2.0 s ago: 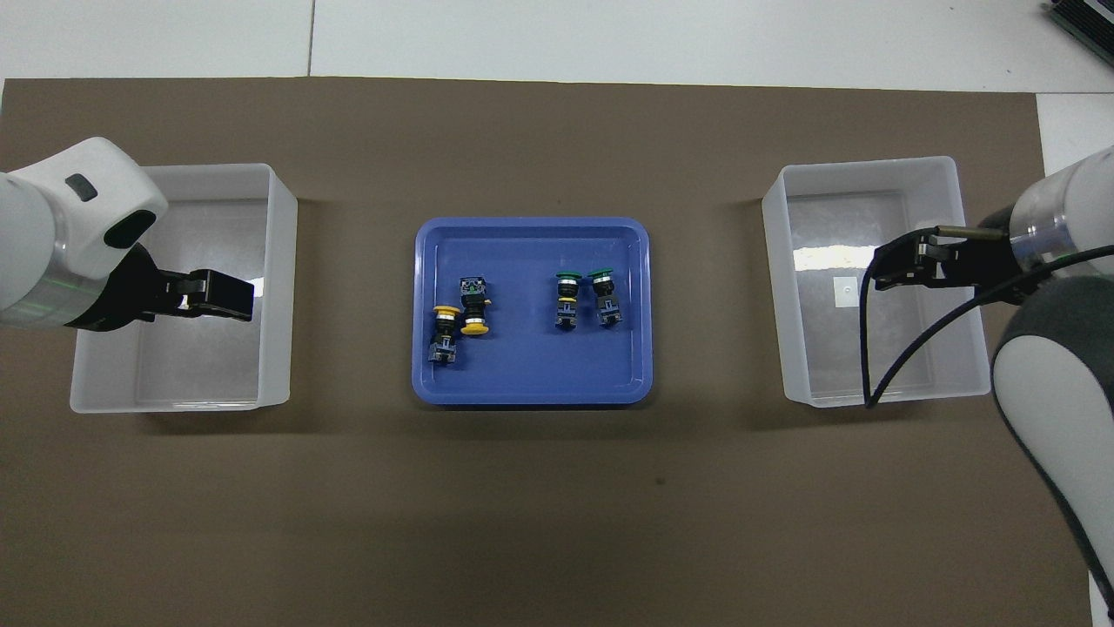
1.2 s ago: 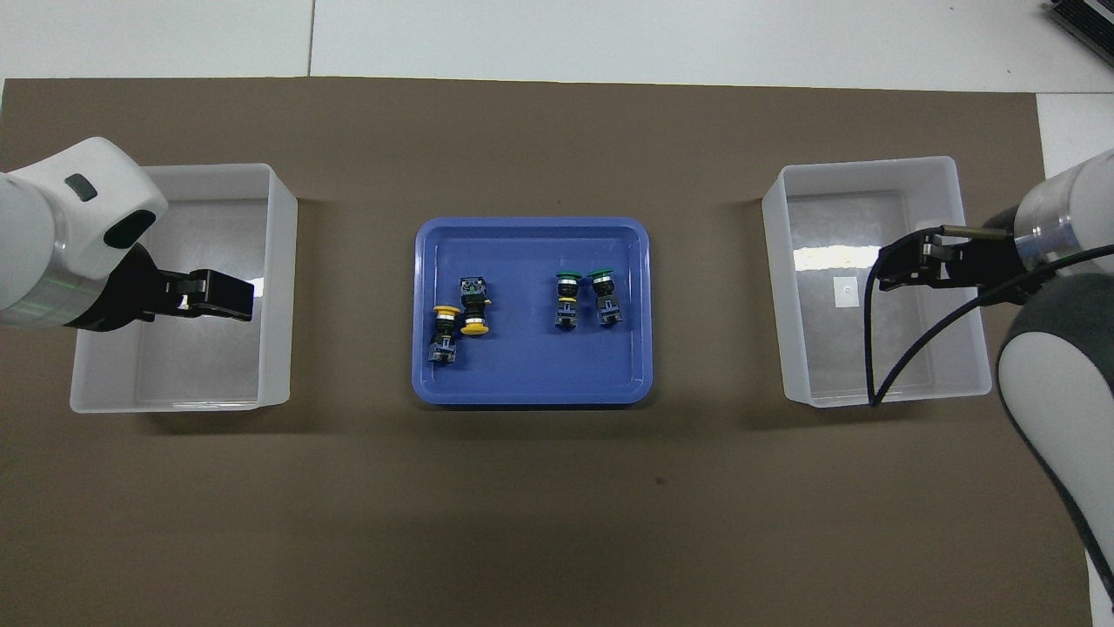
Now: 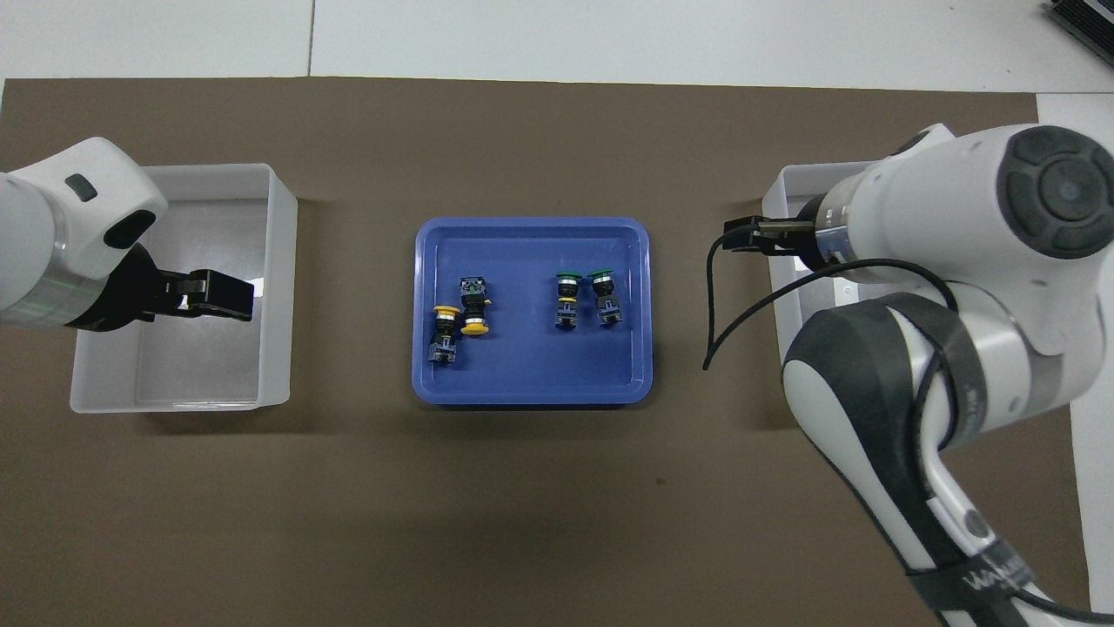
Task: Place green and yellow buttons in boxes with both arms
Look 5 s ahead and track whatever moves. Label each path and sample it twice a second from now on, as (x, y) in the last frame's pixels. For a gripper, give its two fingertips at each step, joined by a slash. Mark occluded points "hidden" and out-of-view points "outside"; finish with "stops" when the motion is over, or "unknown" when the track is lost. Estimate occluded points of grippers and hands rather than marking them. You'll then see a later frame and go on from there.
green button: (606, 298) (606, 298) (606, 298) (606, 298) (611, 289) (687, 263) (825, 253) (897, 251) (896, 263) (883, 277) hidden
robot's left gripper: (242, 308)/(150, 309) (242, 308)/(150, 309) (258, 303)/(170, 304) (386, 299)/(311, 305) (428, 277)/(362, 287) (476, 316)/(414, 319) (468, 335)/(413, 336) (458, 341)/(419, 341) (460, 349)/(428, 349) (464, 357)/(439, 356) (461, 347)/(439, 347)
robot's right gripper: (816, 247)/(739, 241) (683, 254)/(618, 250) (642, 274)/(580, 275) (640, 296)/(588, 299) (621, 293)/(601, 294) (705, 257)/(682, 256) (884, 246)/(860, 244) (909, 258)/(887, 256) (916, 258)/(894, 258) (928, 252)/(884, 252) (873, 224)/(815, 222)

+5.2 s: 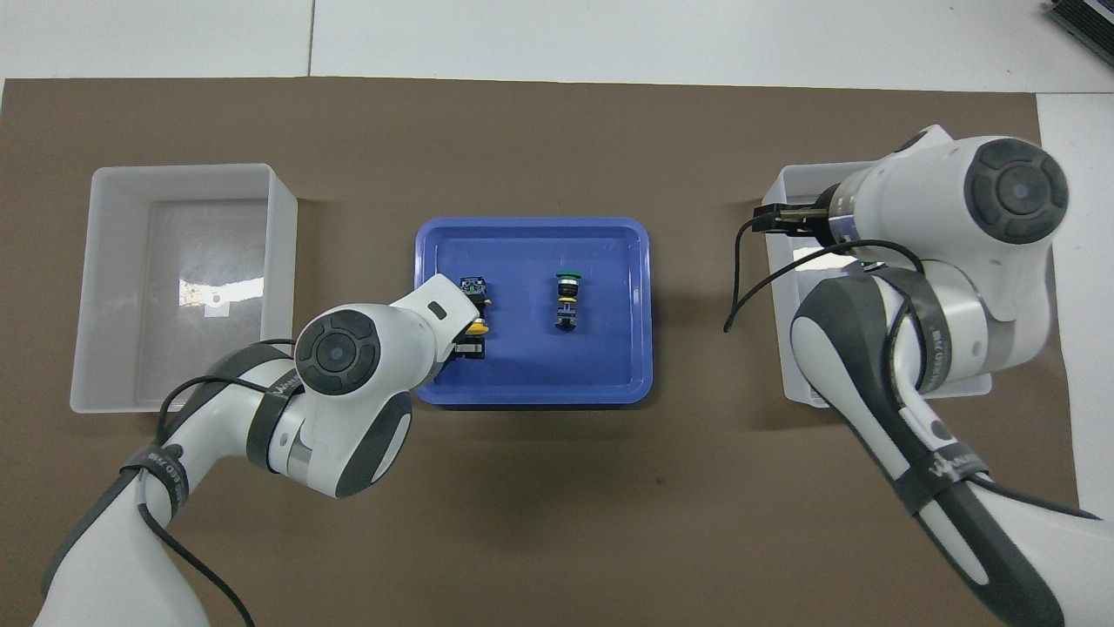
yellow button: hidden (369, 275) (262, 252) (219, 278) (247, 309) (247, 319) hidden hidden hidden (247, 319) (247, 319)
green button: (567, 300) (567, 300) (567, 300) (568, 299) (573, 298) hidden (777, 260) (854, 260) (845, 275) stops
robot's left gripper: (460, 342)/(437, 342) (386, 298)/(361, 300) (266, 283)/(241, 282) (228, 308)/(204, 304) (240, 312)/(197, 304) (246, 291)/(195, 284) (366, 300)/(318, 299) (447, 303)/(405, 307) (494, 304)/(456, 307) (499, 305)/(464, 309) (495, 307)/(475, 309)
robot's right gripper: (831, 227)/(767, 223) (696, 255)/(637, 243) (609, 287)/(555, 279) (586, 304)/(555, 302) (589, 300)/(568, 298) (683, 265)/(660, 261) (797, 270)/(772, 269) (869, 266)/(845, 269) (860, 280)/(840, 285) (874, 276)/(832, 287) (907, 262)/(840, 264)

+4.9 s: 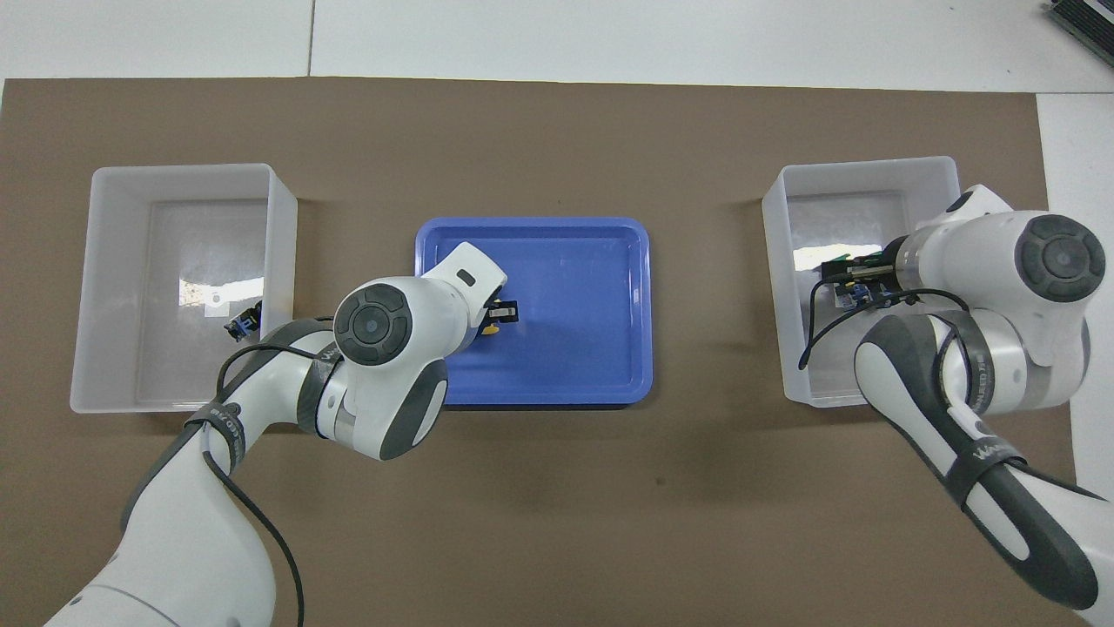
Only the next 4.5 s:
yellow button: (484, 307) (465, 297) (380, 278) (266, 282) (204, 291) (202, 302) (214, 307) stops
robot's left gripper: (495, 307)/(475, 309) (486, 301)/(466, 303) (391, 278)/(368, 282) (267, 286)/(244, 285) (187, 289)/(165, 287) (193, 304)/(154, 303) (179, 294)/(131, 293) (143, 310)/(88, 309) (106, 351)/(32, 344) (123, 336)/(19, 327)
robot's right gripper: (898, 266)/(833, 271) (942, 247)/(865, 243) (989, 250)/(901, 245) (978, 281)/(889, 276) (967, 292)/(878, 289) (964, 293)/(874, 290) (986, 292)/(896, 286) (1003, 291)/(912, 284) (1022, 298)/(930, 288) (1028, 305)/(936, 295)

